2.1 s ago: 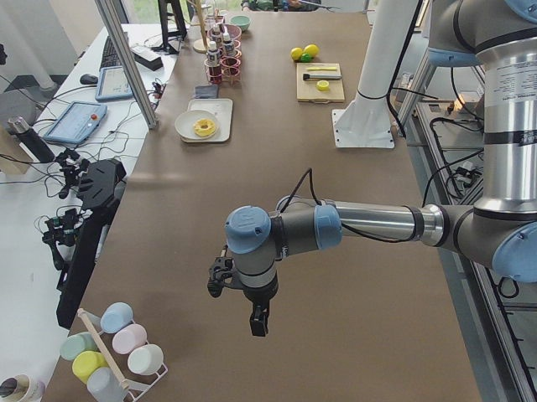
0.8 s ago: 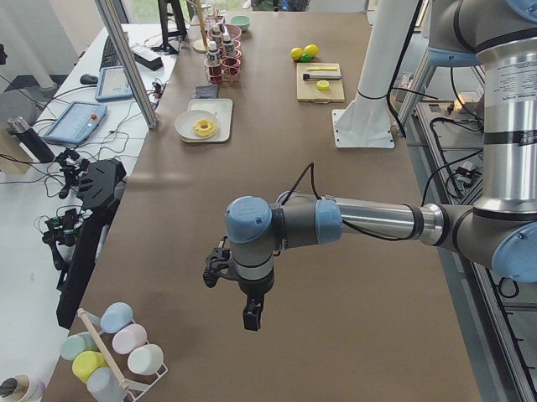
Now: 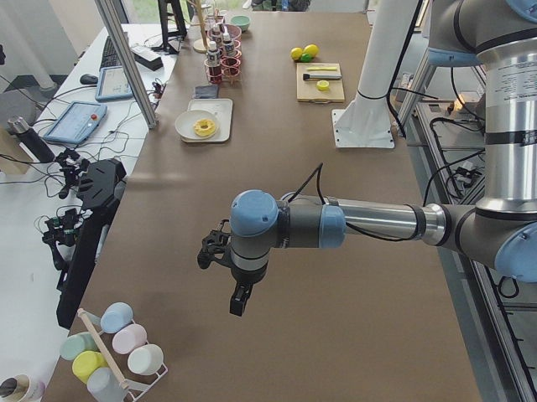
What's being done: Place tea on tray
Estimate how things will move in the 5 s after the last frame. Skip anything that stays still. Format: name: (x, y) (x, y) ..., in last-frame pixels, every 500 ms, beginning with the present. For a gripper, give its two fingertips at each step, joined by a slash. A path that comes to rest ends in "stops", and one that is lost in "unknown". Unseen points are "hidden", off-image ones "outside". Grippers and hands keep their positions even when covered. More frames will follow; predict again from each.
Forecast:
tea bottle with white cap: (229, 56) (229, 56) (229, 56) (229, 56) (229, 56) (229, 56) (229, 56) (229, 56) (229, 56) (228, 45) (226, 33)
robot's left gripper: (239, 310)/(252, 278) (217, 293)/(235, 264) (204, 268)/(225, 244) (203, 263)/(224, 240) (204, 262)/(225, 239) stops
robot's right gripper: (272, 12)/(272, 4) (263, 10)/(262, 2) (252, 17)/(250, 9) (240, 31)/(240, 22) (231, 38)/(231, 30) (224, 40)/(224, 33) (224, 39)/(224, 33) (222, 39)/(223, 34) (222, 39)/(222, 35) (219, 33)/(219, 30) (216, 18)/(217, 16)

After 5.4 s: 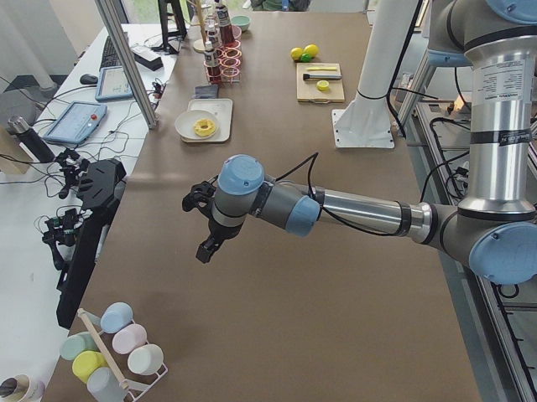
tea bottle with white cap: (225, 25) (232, 39) (240, 54) (250, 74) (260, 94) (266, 106) (266, 110) stops
robot's left gripper: (206, 259)/(227, 237) (206, 258)/(227, 236) (206, 256)/(227, 235) (208, 254)/(229, 232) (208, 254)/(229, 232) (208, 253)/(229, 232) (208, 253)/(228, 231) (207, 252)/(228, 230) (207, 251)/(227, 228) (212, 208)/(228, 186) (221, 155)/(233, 135)
robot's right gripper: (214, 3)/(215, 1) (222, 4)/(222, 2) (230, 33)/(231, 31) (241, 62)/(243, 58) (257, 82)/(257, 78) (261, 88)/(261, 84) (259, 93)/(260, 89) (259, 93)/(260, 89) (257, 92)/(259, 81) (247, 80)/(249, 68) (243, 73)/(243, 63)

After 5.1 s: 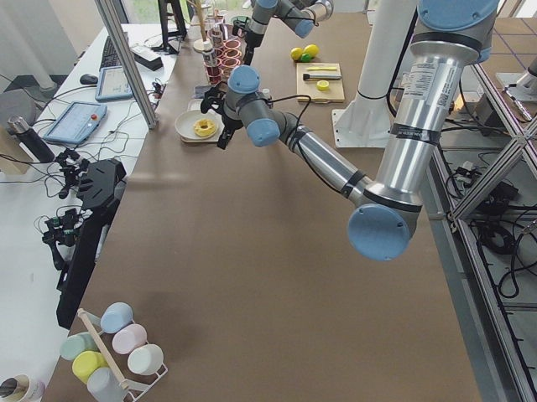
tea bottle with white cap: (267, 114) (267, 114) (267, 114) (267, 114) (267, 114) (267, 114) (267, 114) (266, 112) (265, 107) (264, 102) (249, 90)
robot's left gripper: (223, 146)/(234, 127) (241, 112)/(248, 96) (260, 99)/(265, 85) (265, 99)/(268, 85) (266, 100)/(268, 87) (266, 100)/(268, 89) (264, 99)/(266, 88) (264, 100)/(265, 89) (264, 99)/(265, 89) (264, 91)/(264, 86) (248, 75)/(249, 70)
robot's right gripper: (242, 72)/(243, 62) (245, 62)/(245, 53) (249, 51)/(248, 43) (250, 48)/(249, 40) (250, 47)/(248, 39) (249, 47)/(248, 39) (249, 47)/(248, 39) (249, 47)/(248, 39) (249, 47)/(248, 39) (248, 46)/(248, 38) (249, 36)/(250, 29)

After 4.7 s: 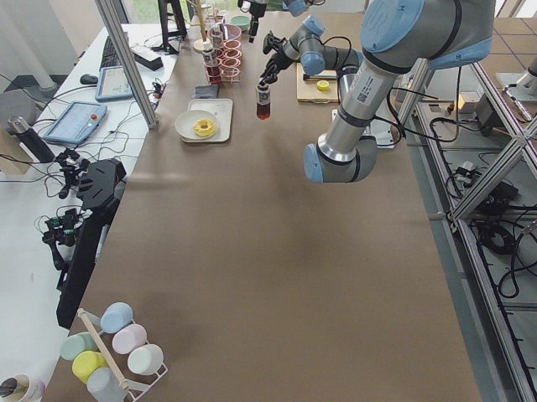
tea bottle with white cap: (263, 100) (241, 84) (220, 74) (208, 76) (209, 83) (211, 89) (212, 92) stops
robot's left gripper: (260, 86)/(261, 80) (238, 69)/(239, 64) (212, 55)/(212, 51) (201, 59)/(202, 55) (202, 67)/(202, 63) (207, 73)/(208, 69) (208, 74)/(209, 70) (204, 65)/(209, 54) (208, 84)/(215, 71) (206, 144)/(217, 129) (191, 219)/(209, 201)
robot's right gripper: (248, 43)/(248, 36) (252, 31)/(253, 25) (266, 22)/(266, 15) (277, 14)/(275, 6) (278, 13)/(276, 4) (277, 13)/(275, 4) (277, 13)/(275, 4) (277, 13)/(275, 4) (277, 13)/(275, 5) (278, 13)/(277, 4) (278, 9)/(278, 0)

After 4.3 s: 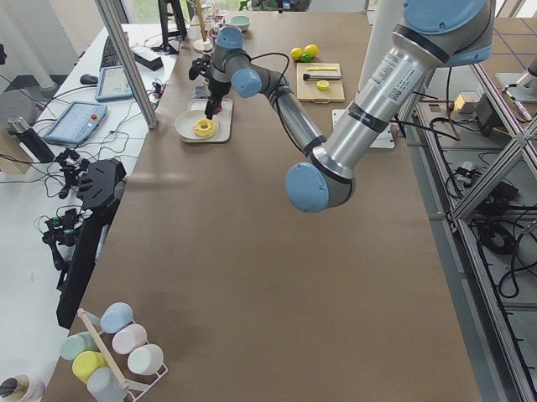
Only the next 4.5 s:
robot's left gripper: (209, 117)/(218, 102) (195, 186)/(210, 170) (205, 264)/(223, 242) (233, 301)/(247, 274) (239, 307)/(252, 280) (244, 312)/(254, 282) stops

